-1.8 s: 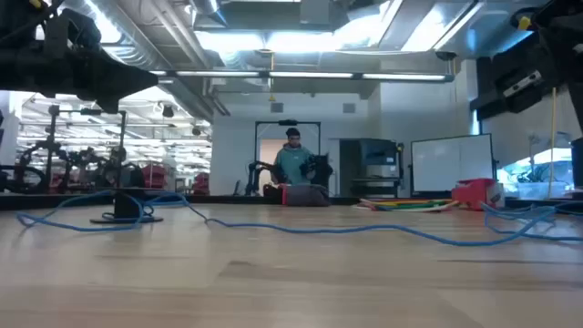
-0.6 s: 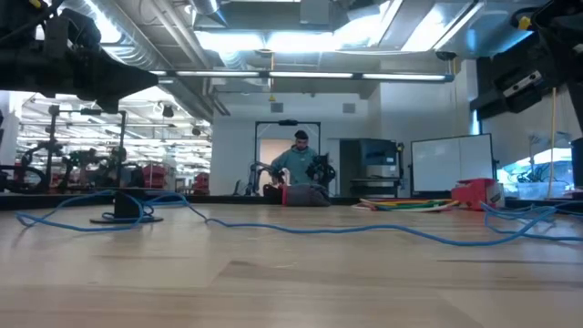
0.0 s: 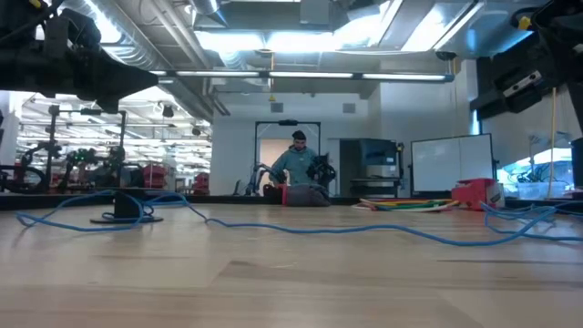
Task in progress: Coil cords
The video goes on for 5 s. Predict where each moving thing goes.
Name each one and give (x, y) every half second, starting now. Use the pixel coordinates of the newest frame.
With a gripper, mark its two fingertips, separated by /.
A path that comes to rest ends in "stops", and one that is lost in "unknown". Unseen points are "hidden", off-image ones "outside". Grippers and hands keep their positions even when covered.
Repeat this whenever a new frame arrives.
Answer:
black cable spool: (127, 206) (127, 206) (127, 206) (127, 206) (127, 206) (127, 206) (127, 206) (127, 206) (127, 206) (132, 205) (144, 205)
robot's left gripper: (158, 82)/(158, 81) (158, 82)/(158, 81) (158, 82)/(158, 81) (158, 77)/(158, 77) (156, 26)/(155, 25) (222, 20)/(222, 19) (198, 87)/(198, 87) (112, 122)/(110, 123) (106, 159)/(99, 163) (110, 183)/(92, 198) (137, 173)/(126, 186)
robot's right gripper: (558, 25)/(546, 34) (558, 25)/(546, 34) (558, 25)/(546, 34) (533, 26)/(523, 34) (485, 24)/(479, 31) (471, 22)/(467, 27) (471, 35)/(467, 40) (470, 46)/(466, 50) (470, 47)/(466, 51) stops

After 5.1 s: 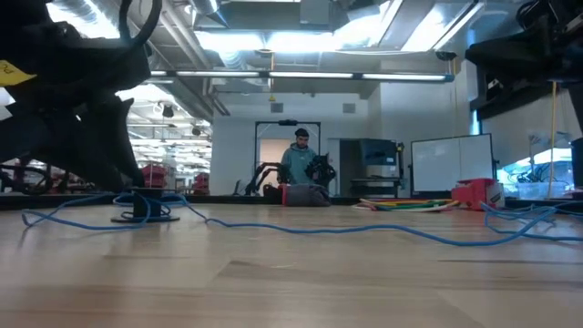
black cable spool: (147, 205) (149, 203) (151, 200) (157, 191) (161, 178) (156, 138) (217, 74) (294, 44) (329, 51) (331, 61) (333, 56)
blue cord: (330, 230) (331, 230) (332, 229) (334, 229) (335, 228) (332, 226) (336, 223) (356, 218) (363, 218) stops
robot's left gripper: (139, 174)/(128, 187) (145, 186)/(135, 201) (150, 186)/(149, 188) (154, 178)/(153, 179) (160, 153)/(160, 153) (153, 121)/(153, 121) (215, 55)/(215, 55) (290, 32)/(290, 32) (316, 40)/(316, 40) (315, 54)/(315, 54) (317, 52)/(317, 52)
robot's right gripper: (470, 51)/(466, 55) (469, 58)/(466, 63) (469, 59)/(466, 64) (471, 56)/(467, 60) (467, 34)/(464, 38) (468, 38)/(464, 43) (456, 46)/(453, 50) (412, 58)/(410, 60) (387, 47)/(386, 51) (356, 37)/(351, 46) (374, 49)/(368, 59)

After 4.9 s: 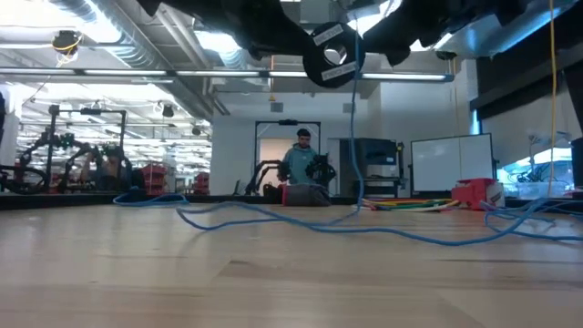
black cable spool: (333, 56) (332, 58) (332, 56) (332, 56) (332, 57) (332, 57) (333, 51) (333, 35) (333, 19) (333, 13) (332, 14)
blue cord: (366, 221) (366, 217) (366, 216) (366, 216) (367, 215) (369, 213) (372, 213) (378, 215) (384, 217) stops
robot's left gripper: (317, 51)/(317, 51) (315, 53)/(315, 53) (316, 51)/(316, 51) (316, 51)/(316, 51) (316, 51)/(316, 51) (316, 51)/(316, 51) (314, 39)/(314, 39) outside outside outside outside
robot's right gripper: (365, 43)/(359, 52) (417, 32)/(407, 47) (358, 62)/(359, 72) (350, 60)/(351, 66) (351, 59)/(351, 67) (348, 86)/(348, 90) (383, 68)/(383, 68) (382, 126)/(382, 126) (359, 110)/(360, 113) (426, 83)/(418, 91) (363, 3)/(362, 12)

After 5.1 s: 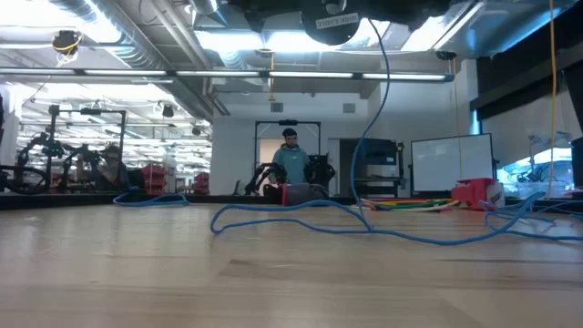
black cable spool: (332, 14) (331, 12) (331, 12) (332, 14) (339, 11) (350, 18) (348, 36) (347, 31) (342, 34) stops
blue cord: (387, 217) (387, 217) (387, 217) (387, 217) (391, 212) (405, 207) (420, 213) stops
robot's left gripper: outside outside outside (319, 0)/(319, 0) (316, 4)/outside (329, 56)/(334, 49) (353, 91)/(360, 86) (353, 110)/(361, 109) (359, 122)/(369, 124) (344, 117)/(353, 121) (343, 135)/(350, 139)
robot's right gripper: (357, 4)/(355, 14) (348, 3)/(344, 15) outside/(348, 5) outside/(343, 2) outside (362, 12)/(362, 12) (363, 32)/(363, 32) (362, 23)/(362, 23) (353, 29)/(353, 29) stops

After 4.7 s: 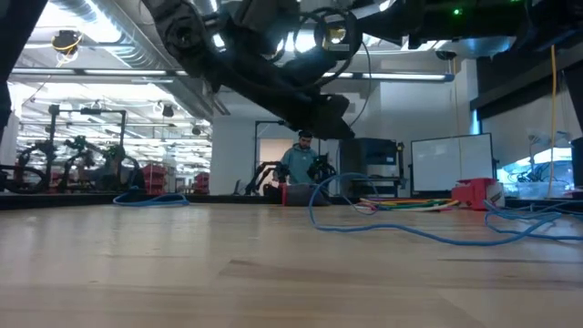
black cable spool: (338, 36) (338, 37) (339, 45) (341, 81) (337, 115) (324, 85) (325, 36) (335, 16) (341, 51) (330, 74) (309, 72)
blue cord: (421, 215) (419, 215) (416, 215) (410, 213) (408, 211) (400, 204) stops
robot's left gripper: (341, 131)/(351, 135) (346, 139)/(347, 140) (305, 131)/(306, 131) (277, 101)/(277, 101) (306, 64)/(306, 64) (336, 66)/(336, 66) (339, 89)/(339, 89) (338, 93)/(339, 92) (290, 78)/(290, 78) (305, 58)/(305, 57) (332, 66)/(332, 66)
robot's right gripper: (353, 27)/(353, 27) (353, 26)/(353, 26) (352, 36)/(352, 36) (352, 74)/(352, 74) (349, 99)/(349, 99) (331, 79)/(331, 79) (335, 24)/(335, 24) outside (360, 39)/(360, 39) (338, 91)/(339, 91) (321, 64)/(322, 64)

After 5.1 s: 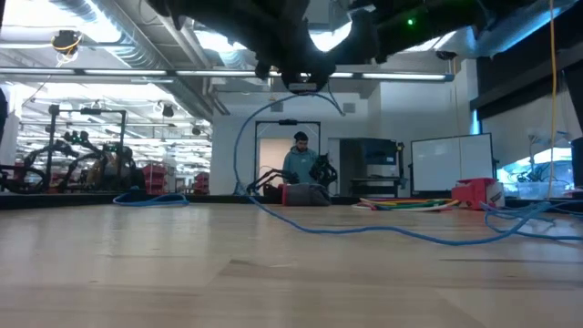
black cable spool: (305, 72) (311, 57) (316, 42) (322, 26) (329, 70) (313, 100) (311, 96) (310, 98) (310, 99) (313, 100) (312, 94)
blue cord: (401, 203) (407, 206) (412, 209) (418, 212) (416, 212) (419, 211) (422, 210) (424, 210) (424, 210) (428, 210) (431, 213)
robot's left gripper: (333, 68)/(333, 68) (332, 74)/(335, 72) (334, 96)/(336, 95) (313, 116)/(313, 116) (286, 66)/(286, 66) (314, 70)/(314, 70) (326, 65)/(326, 65) (324, 70)/(324, 70) (322, 73)/(323, 73) (321, 76)/(321, 76) (317, 80)/(322, 77)
robot's right gripper: (321, 61)/(321, 61) (320, 46)/(320, 46) (326, 30)/(326, 30) (339, 16)/(339, 16) (345, 73)/(345, 73) (325, 91)/(325, 91) (323, 84)/(324, 84) (323, 83)/(324, 83) (324, 84)/(324, 84) (327, 85)/(327, 85) (329, 85)/(329, 85)

